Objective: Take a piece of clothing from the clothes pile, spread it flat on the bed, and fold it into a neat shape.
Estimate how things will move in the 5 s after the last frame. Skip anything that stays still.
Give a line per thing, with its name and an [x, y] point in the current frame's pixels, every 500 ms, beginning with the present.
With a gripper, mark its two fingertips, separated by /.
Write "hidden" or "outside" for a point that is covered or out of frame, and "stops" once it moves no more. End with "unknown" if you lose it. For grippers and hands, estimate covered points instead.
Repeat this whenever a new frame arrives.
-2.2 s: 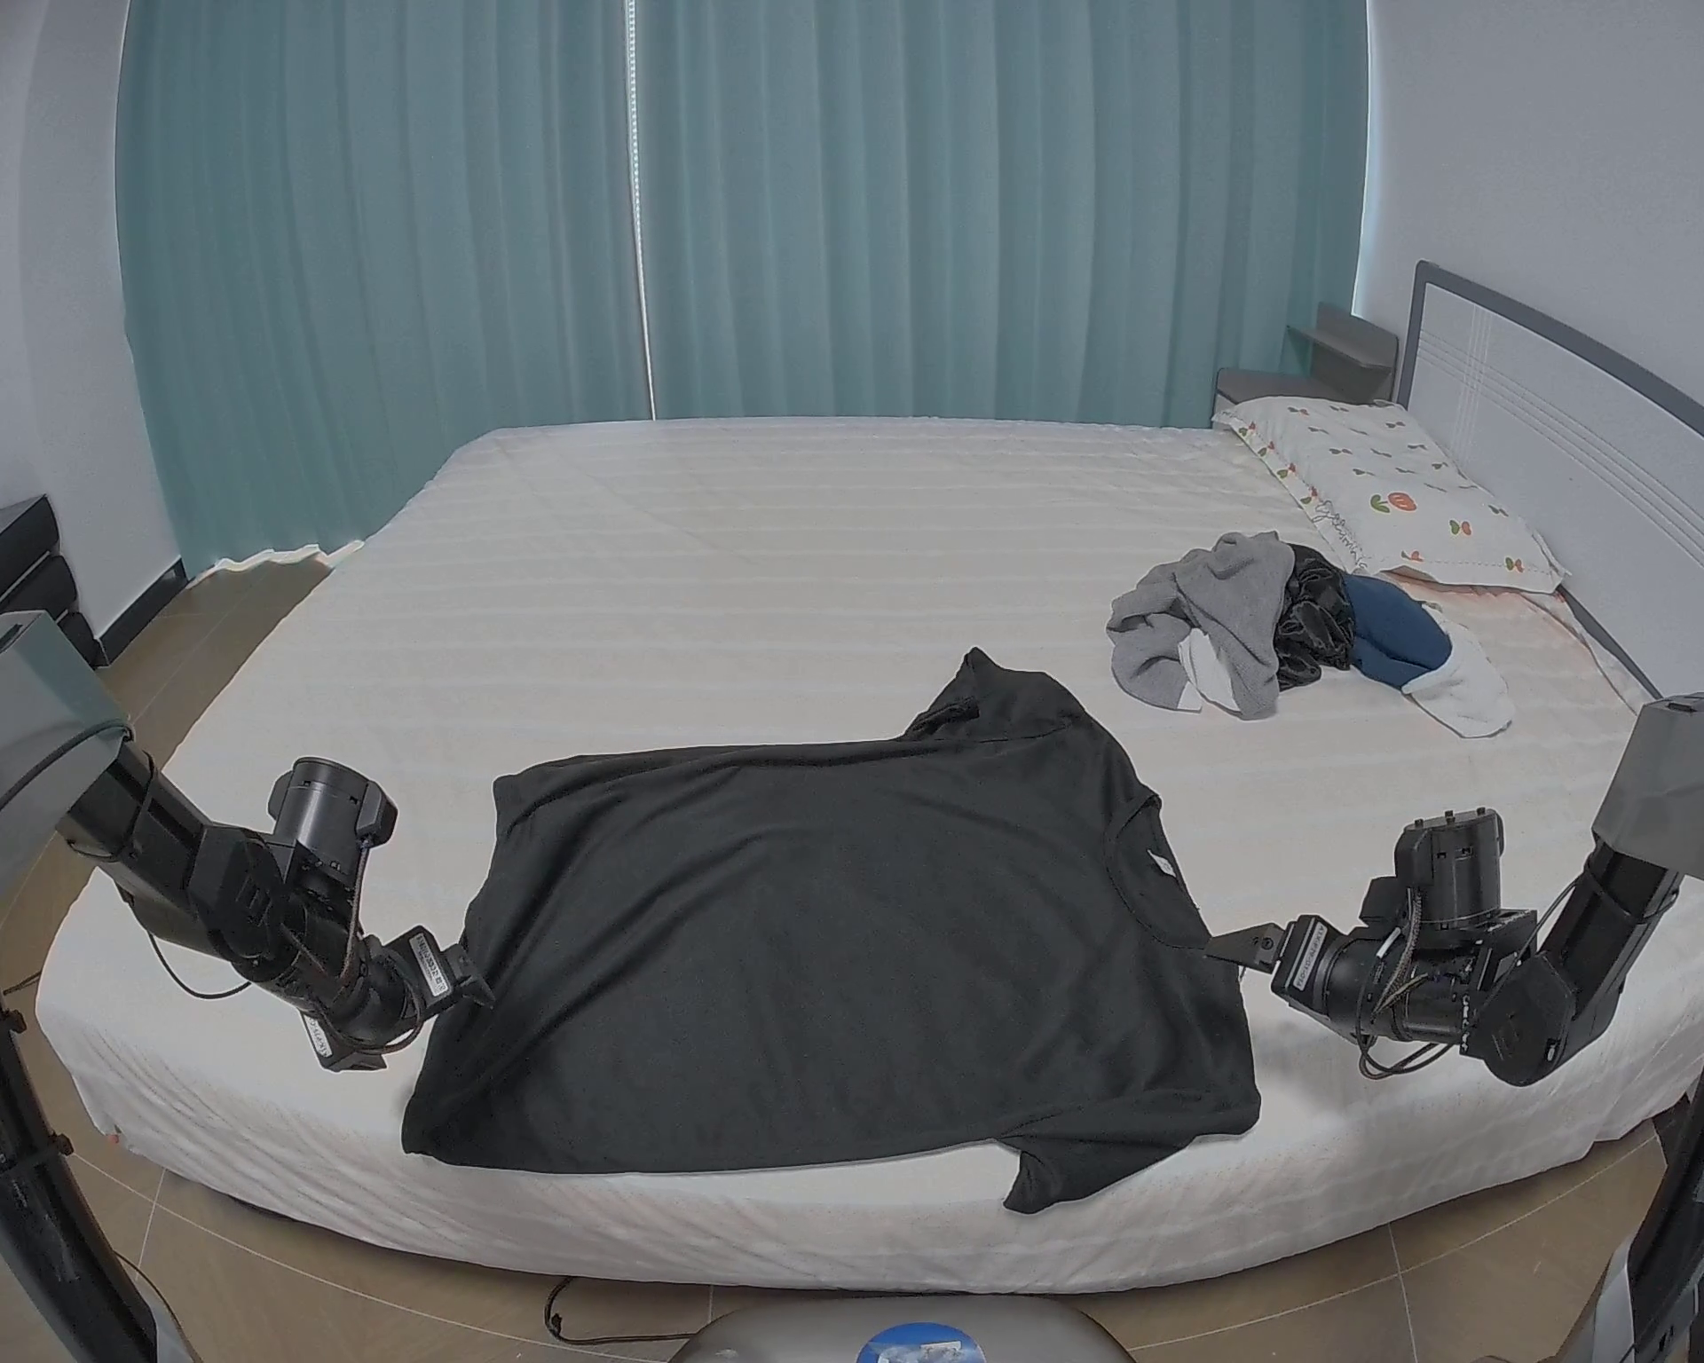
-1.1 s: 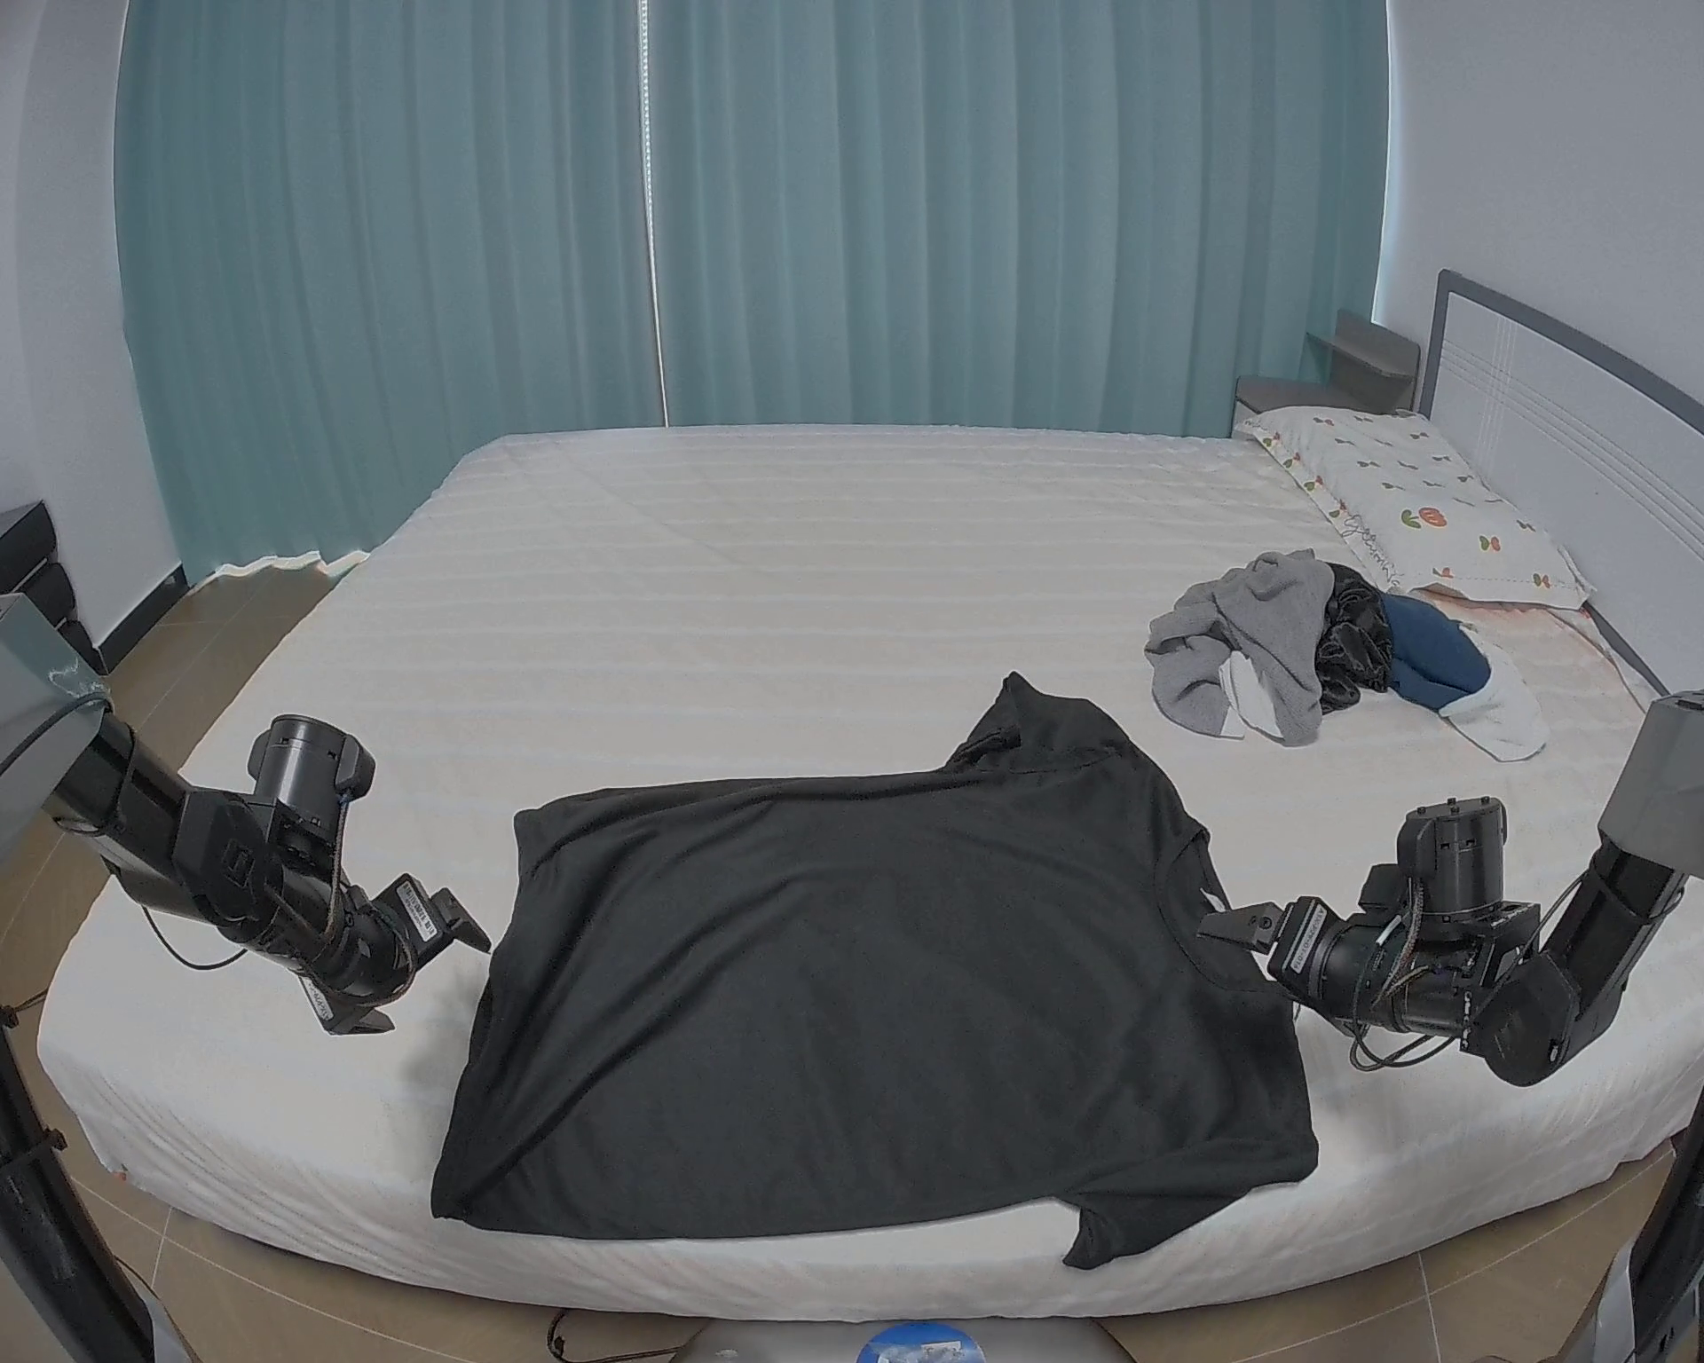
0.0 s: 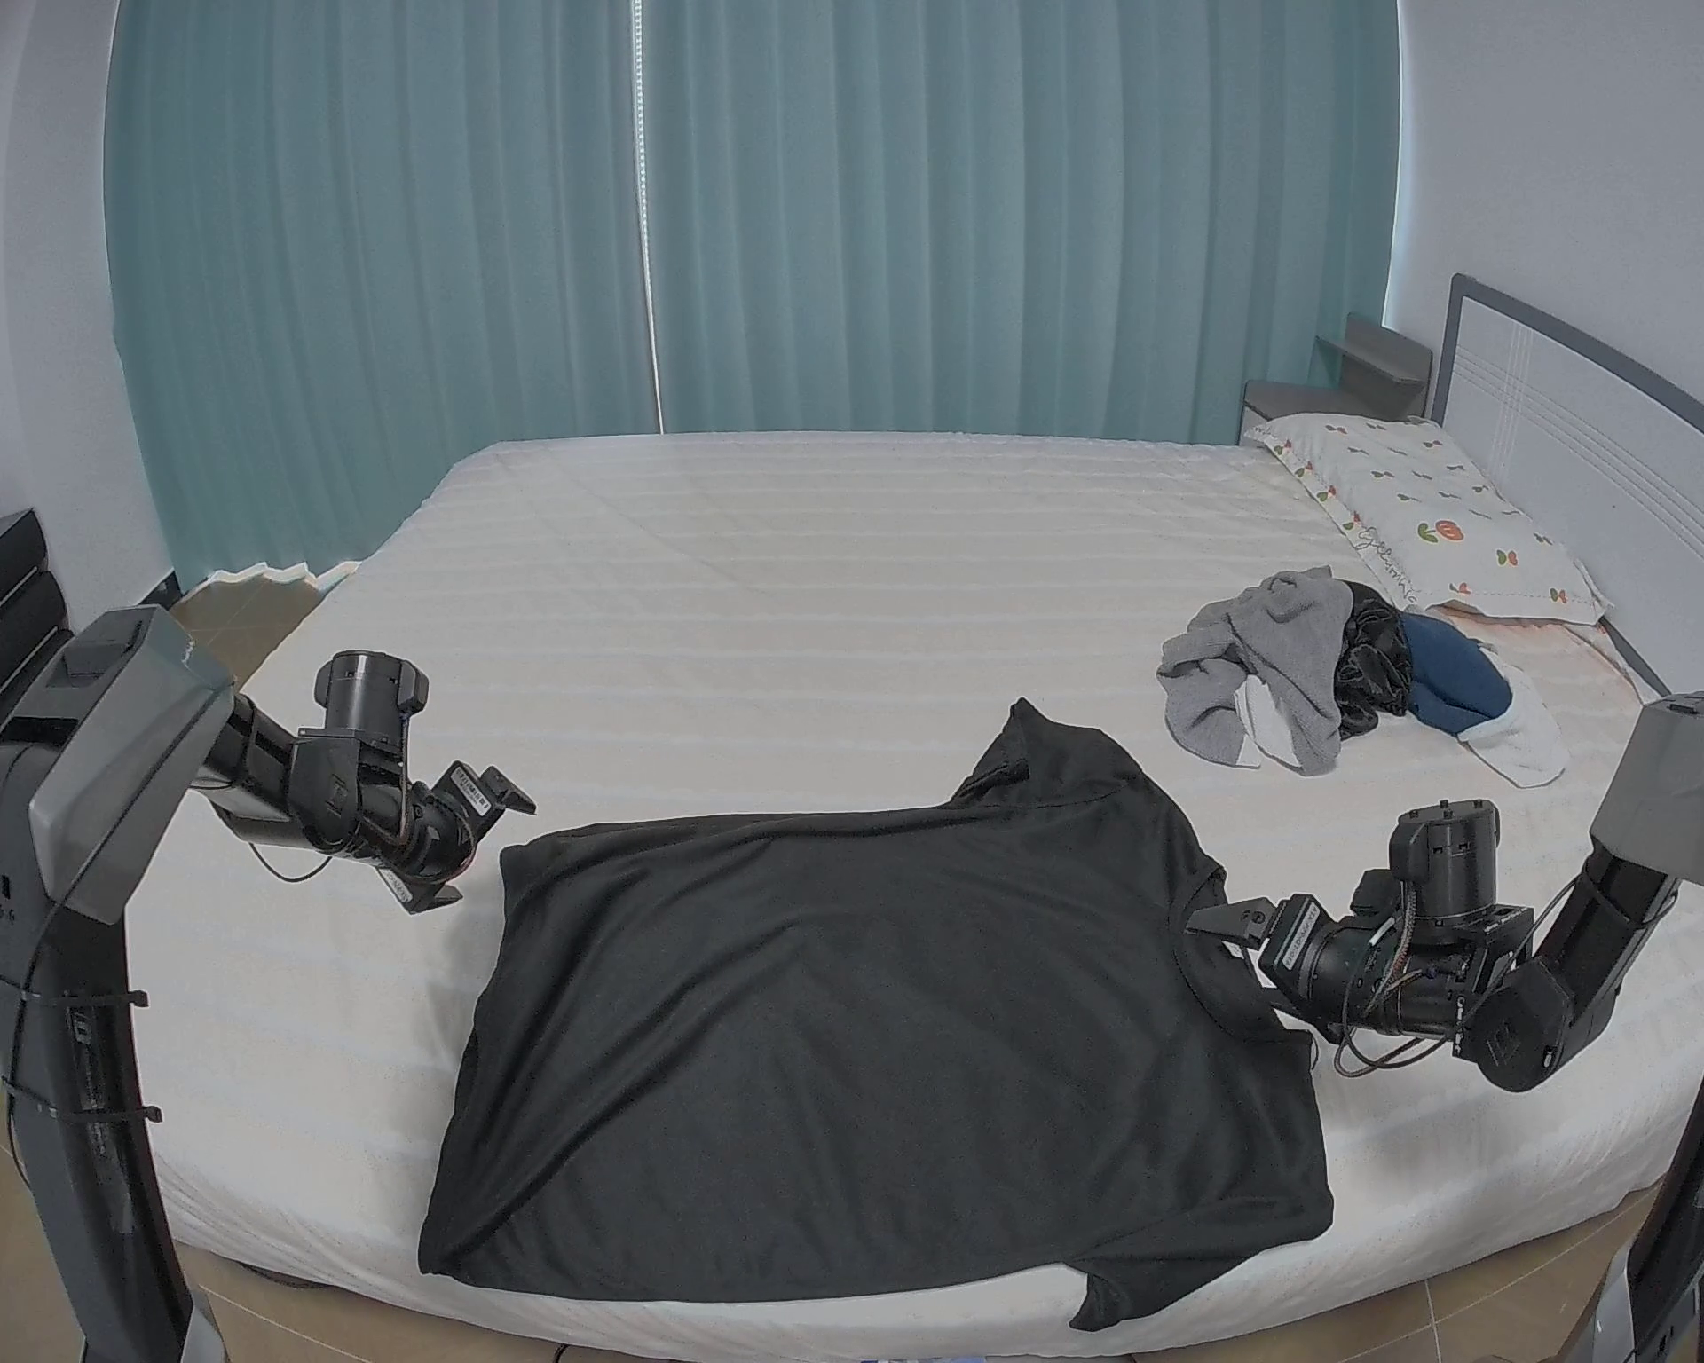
black T-shirt: [897, 1038] [897, 1038] [891, 1032] [886, 1025] [884, 1022] [884, 1022] [881, 1019] [879, 1017] [879, 1008] stops
robot's left gripper: [462, 887]/[531, 807] [495, 888]/[555, 819] [511, 799]/[514, 795] [494, 771]/[497, 766] [495, 782]/[498, 777] [486, 782]/[488, 777] [473, 766]/[475, 761] [474, 760]/[476, 755] [474, 741]/[477, 736] [490, 753]/[492, 748] [473, 809]/[515, 723]
robot's right gripper: [1195, 912]/[1263, 982] [1182, 918]/[1251, 988] [1179, 915]/[1247, 984] [1185, 878]/[1247, 955] [1171, 811]/[1235, 881] [1148, 753]/[1219, 807] [1110, 774]/[1180, 812] [1135, 778]/[1139, 781] [1174, 707]/[1178, 710] [1169, 722]/[1176, 726] [1143, 719]/[1212, 763]

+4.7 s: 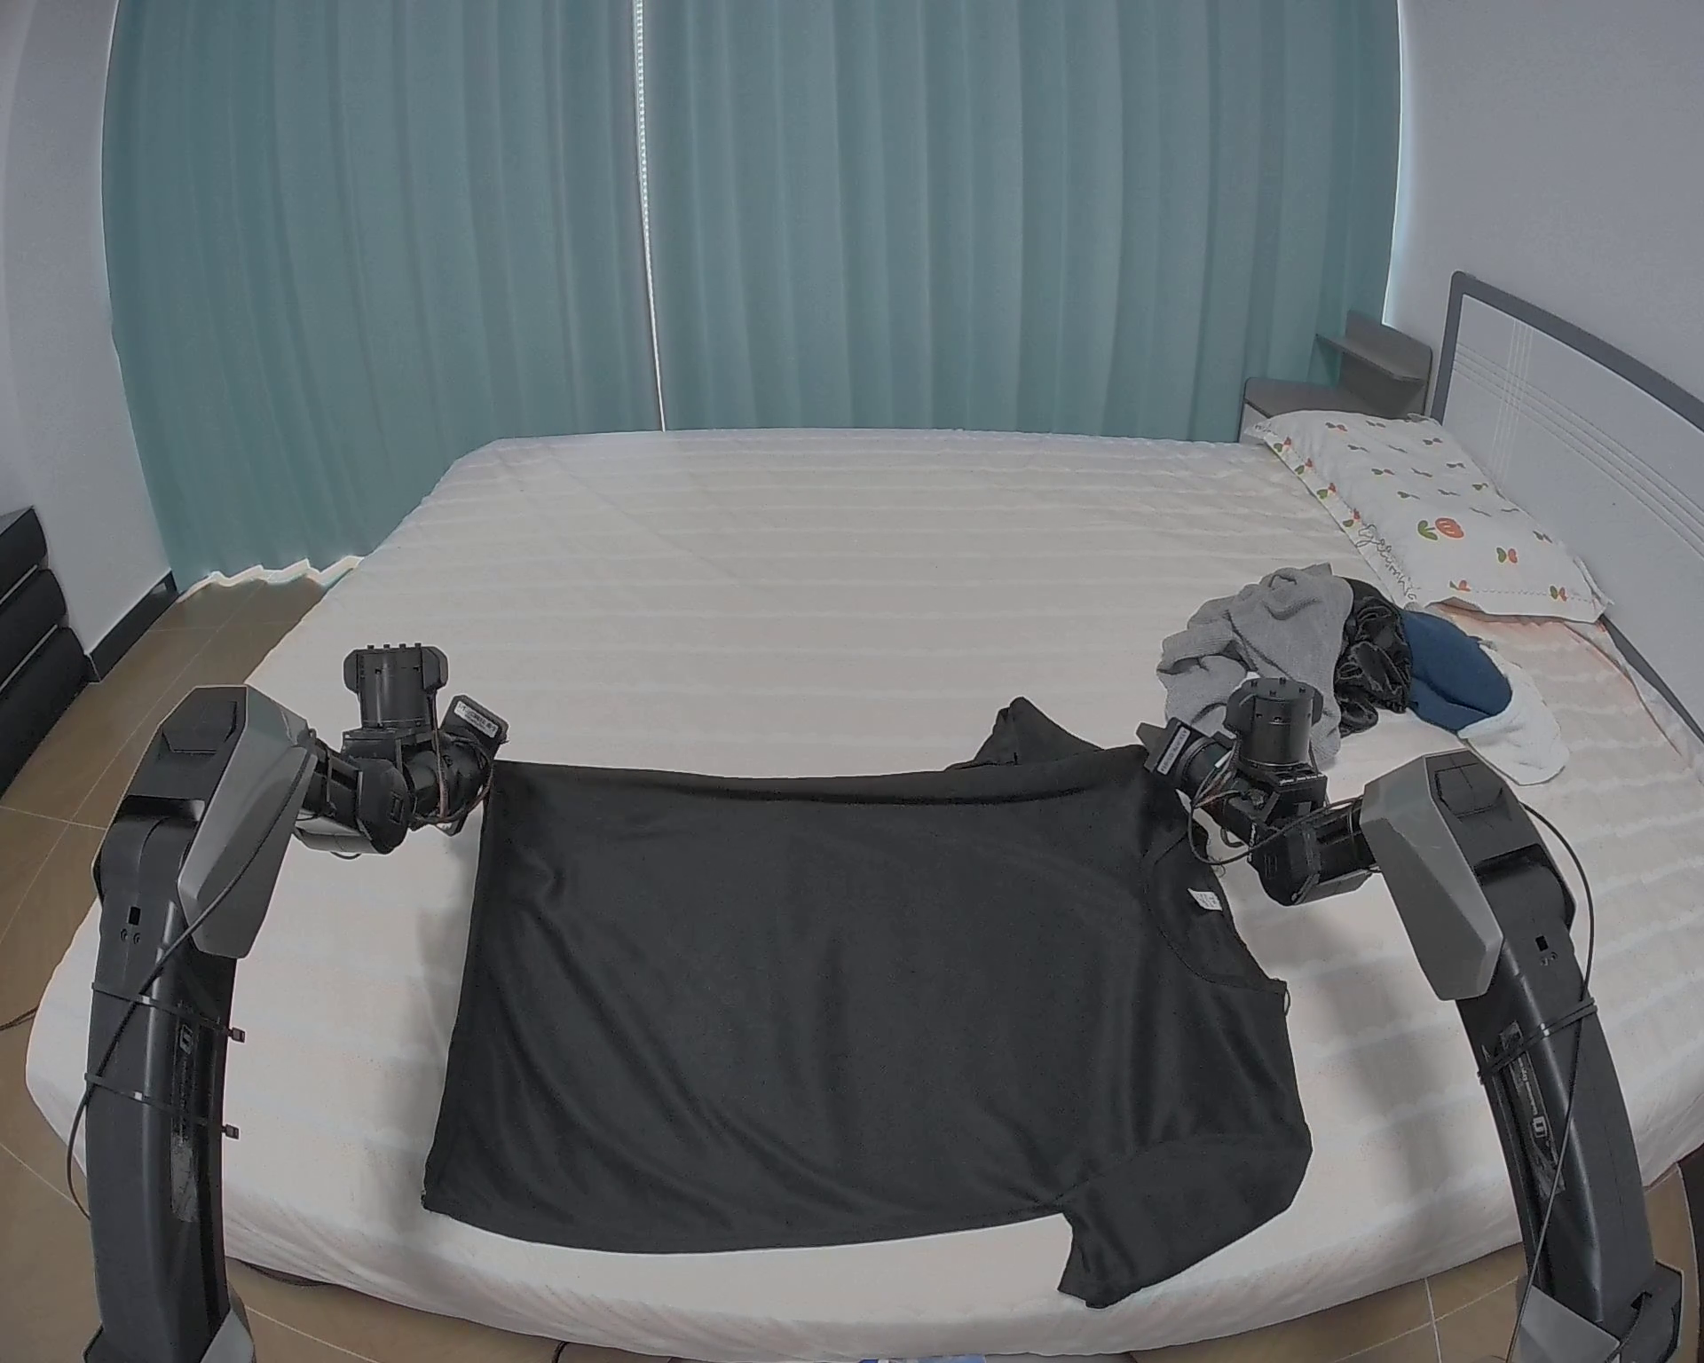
black T-shirt: [879, 996] [879, 998] [879, 998] [879, 980] [877, 957] [873, 926] [851, 932] stops
robot's left gripper: [483, 777]/[505, 733] [465, 818]/[507, 729] [444, 846]/[489, 748] [433, 1013]/[484, 904] [428, 1036]/[479, 924] [438, 1045]/[489, 931] [416, 1052]/[479, 954] [391, 1112]/[470, 1042] [398, 1115]/[475, 1050] [418, 1109]/[422, 1106] [385, 1105]/[390, 1102]
robot's right gripper: [1144, 717]/[1194, 746] [1156, 731]/[1223, 780] [1198, 783]/[1266, 841] [1227, 900]/[1291, 972] [1232, 937]/[1292, 1013] [1230, 941]/[1291, 1017] [1225, 948]/[1287, 1022] [1224, 951]/[1287, 1025] [1224, 951]/[1287, 1025] [1222, 963]/[1287, 1034] [1189, 993]/[1261, 1054]

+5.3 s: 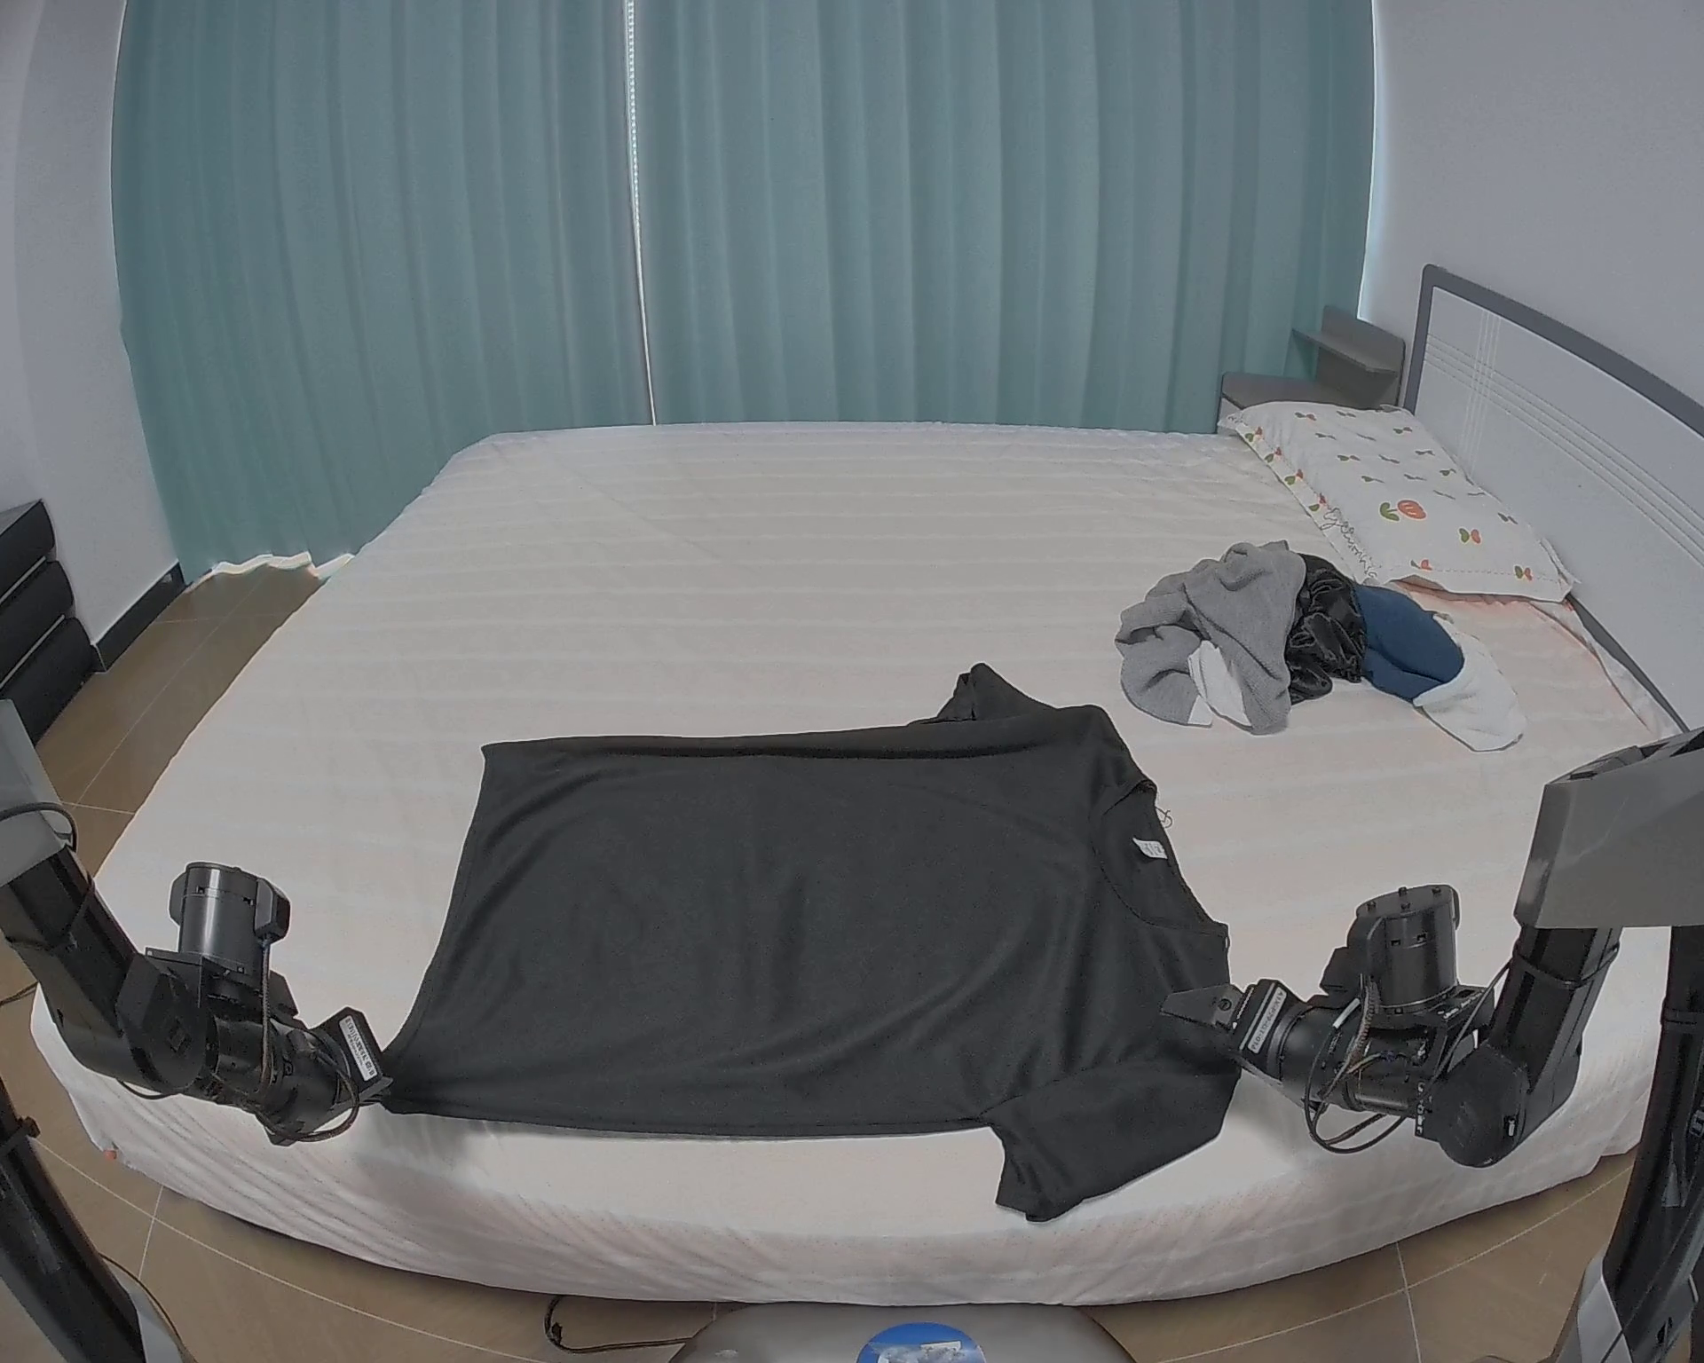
black T-shirt: [836, 926] [835, 913] [833, 900] [828, 889] [828, 889] [828, 889] [828, 889] [831, 892] [838, 919] [840, 954] [839, 973]
robot's left gripper: [379, 1095]/[384, 1091] [378, 1076]/[383, 1073] [377, 1014]/[381, 1009] [386, 1027]/[390, 1023] [388, 1033]/[392, 1028] [389, 1035]/[393, 1031] [390, 1035]/[394, 1030] [389, 1042]/[393, 1038] [372, 1066]/[377, 1063] [352, 1136]/[358, 1135] [359, 1160]/[366, 1160]
robot's right gripper: [1171, 994]/[1245, 1049] [1196, 999]/[1200, 1002] [1172, 895]/[1176, 898] [1122, 861]/[1141, 877] [1116, 862]/[1187, 924] [1090, 960]/[1164, 1016] [1065, 991]/[1128, 1032] [1141, 1036]/[1146, 1039] [1228, 1131]/[1233, 1134] [1250, 1218]/[1254, 1219] [1235, 1243]/[1245, 1244]

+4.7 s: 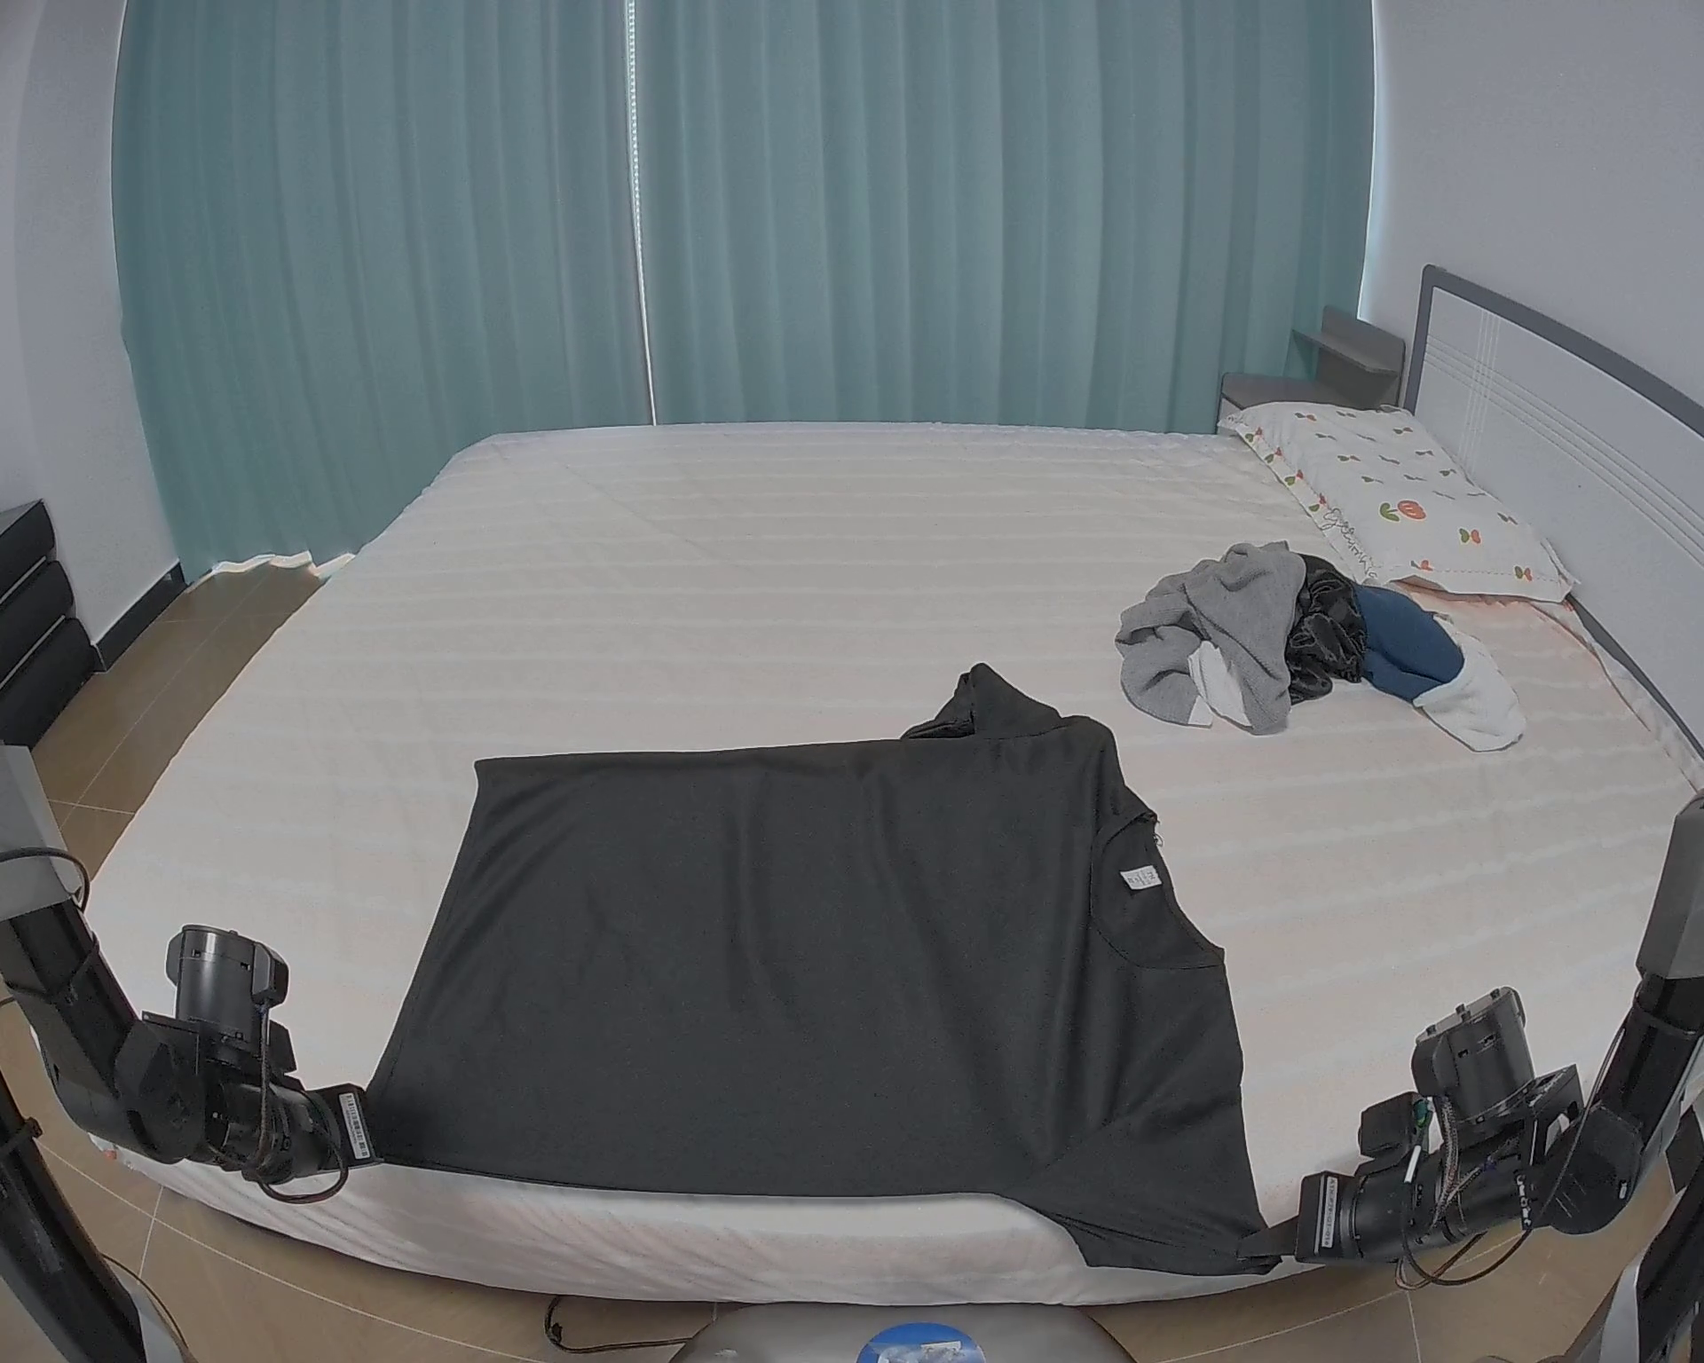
black T-shirt: [839, 969] [839, 974] [841, 974] [841, 974] [843, 974] [849, 978] [853, 980] [855, 980] [874, 982] [921, 988] [944, 1014]
robot's left gripper: [353, 1148]/[359, 1147] [337, 1167]/[400, 1159] [314, 1143]/[417, 1117] [321, 1118]/[420, 1082] [322, 1119]/[421, 1083] [322, 1122]/[421, 1087] [322, 1120]/[420, 1084] [327, 1095]/[423, 1056] [338, 1073]/[426, 1016] [339, 1069]/[426, 1012] [354, 1056]/[436, 987]
robot's right gripper: [1244, 1238]/[1249, 1239] [1196, 1225]/[1266, 1236] [1186, 1105]/[1269, 1139] [1181, 1059]/[1264, 1098] [1217, 1093]/[1222, 1094] [1249, 1119]/[1254, 1120] [1258, 1143]/[1268, 1145] [1219, 1076]/[1295, 1115] [1234, 1008]/[1291, 1071] [1238, 993]/[1293, 1060] [1238, 981]/[1292, 1048]

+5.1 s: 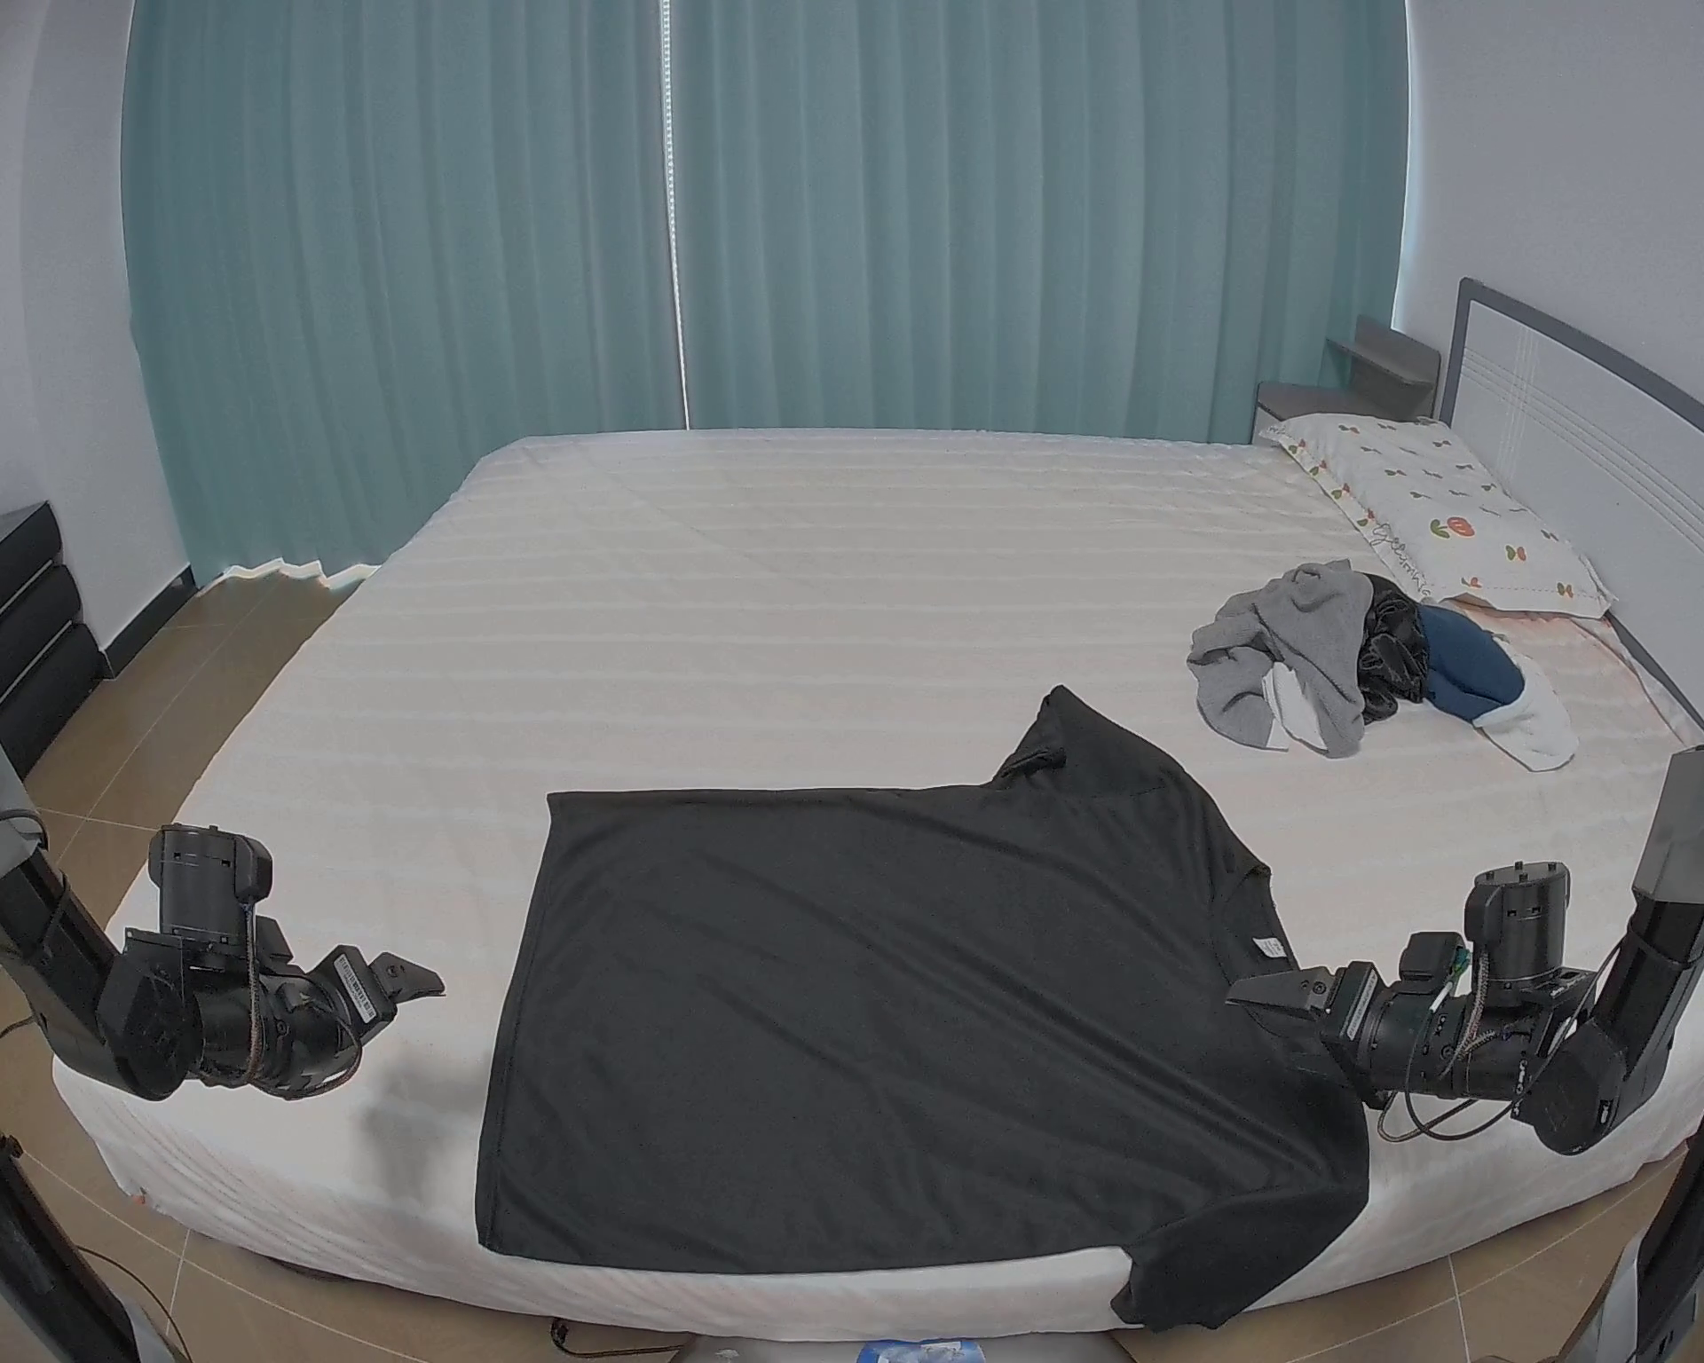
black T-shirt: [945, 1022] [945, 1051] stops
robot's left gripper: [355, 1056]/[437, 988] [387, 973]/[463, 891] [468, 851]/[538, 772] [526, 849]/[593, 778] [531, 847]/[596, 780] [547, 815]/[559, 802] [544, 783]/[547, 779] [529, 776]/[533, 772] [518, 808]/[554, 760] [537, 846]/[592, 774] [554, 806]/[557, 802]

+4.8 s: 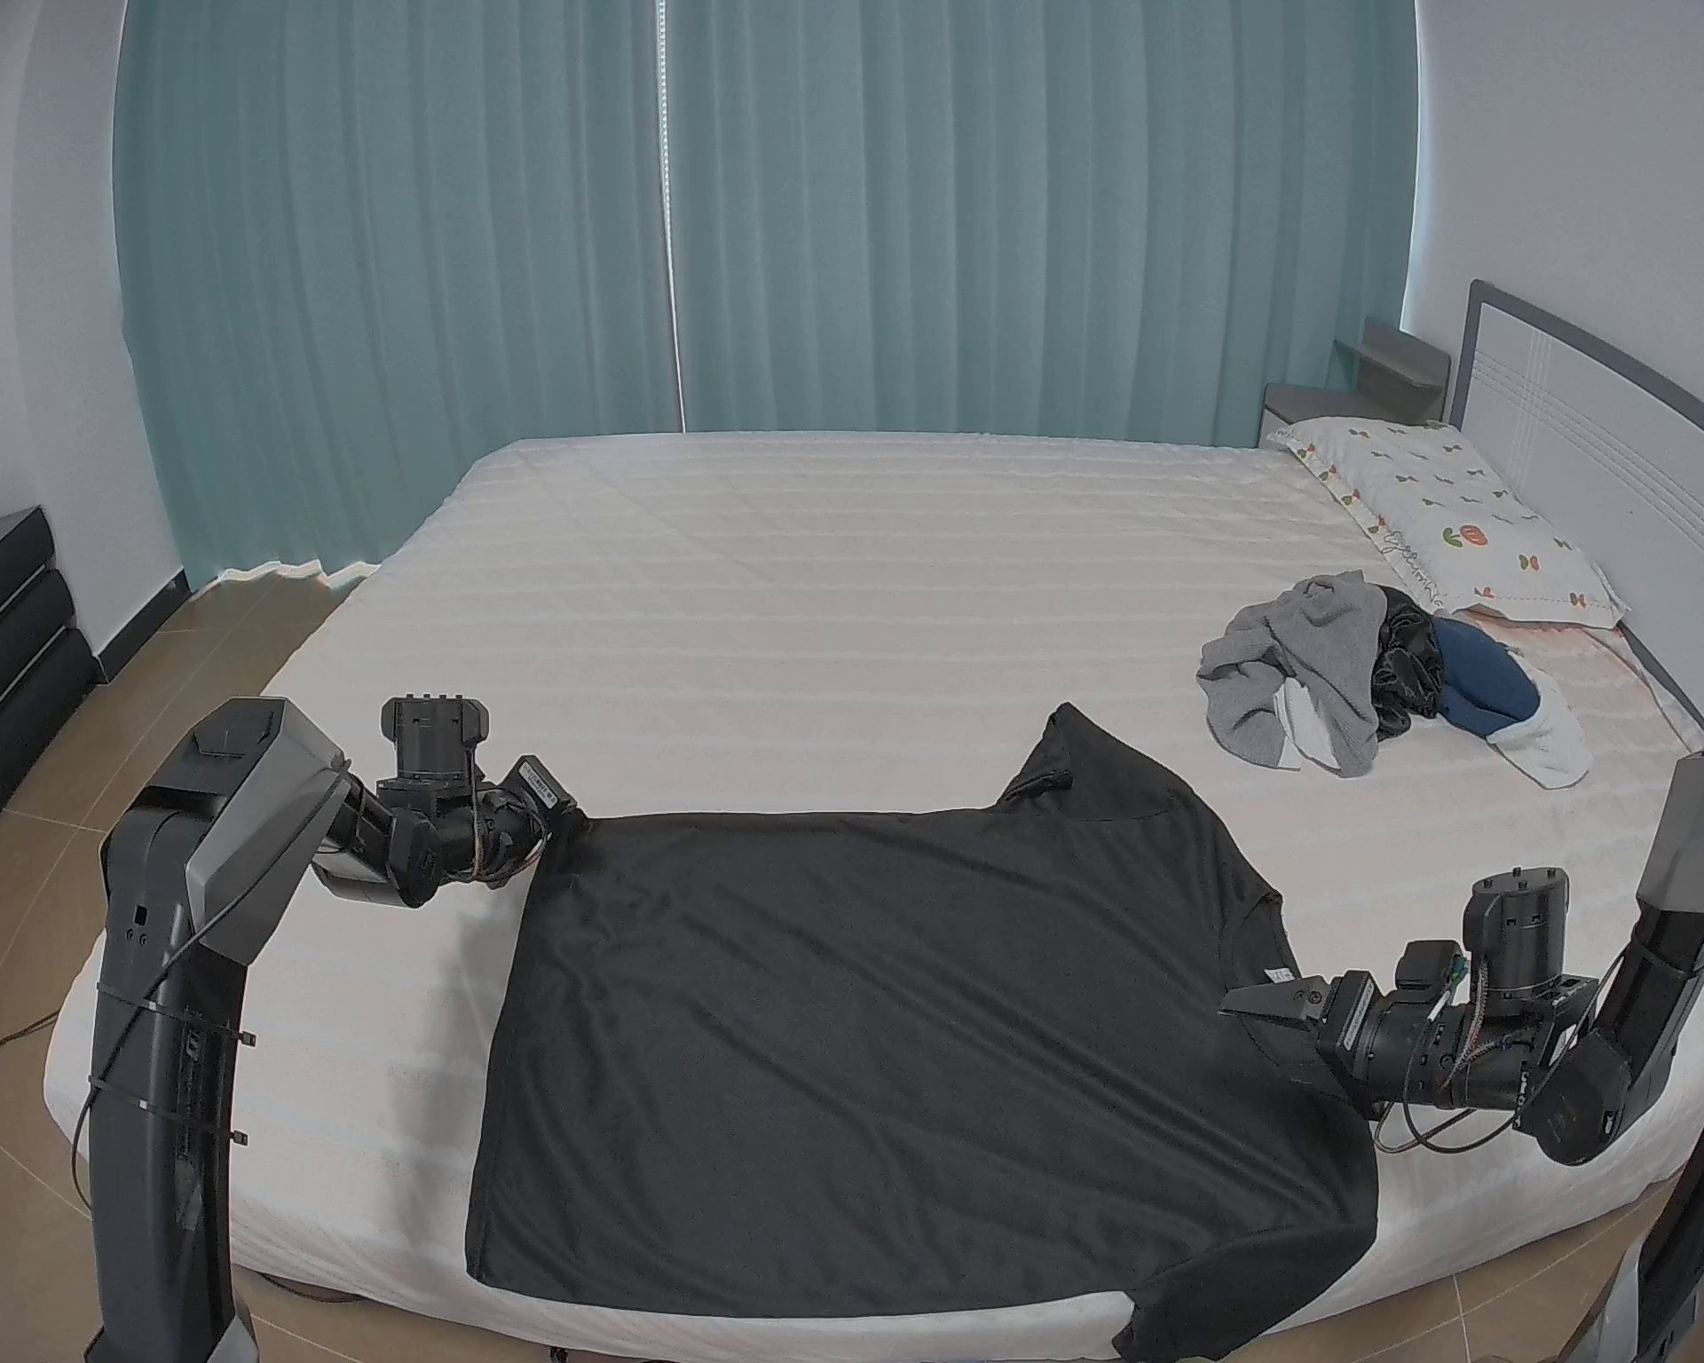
robot's left gripper: [559, 816]/[565, 808] [534, 790]/[537, 787] [527, 789]/[530, 784] [527, 794]/[530, 790] [526, 795]/[529, 791] [527, 795]/[530, 791] [528, 791]/[530, 787] [530, 790]/[533, 786] [533, 791]/[536, 787] [524, 814]/[556, 769] [490, 825]/[543, 741]
robot's right gripper: [1230, 991]/[1285, 1058] [1236, 980]/[1289, 1050] [1245, 931]/[1296, 1002] [1220, 797]/[1281, 859] [1175, 791]/[1248, 830] [1180, 821]/[1210, 837] [1210, 790]/[1215, 792] [1219, 767]/[1223, 770] [1222, 765]/[1226, 767] [1190, 761]/[1244, 793] [1229, 733]/[1291, 788]

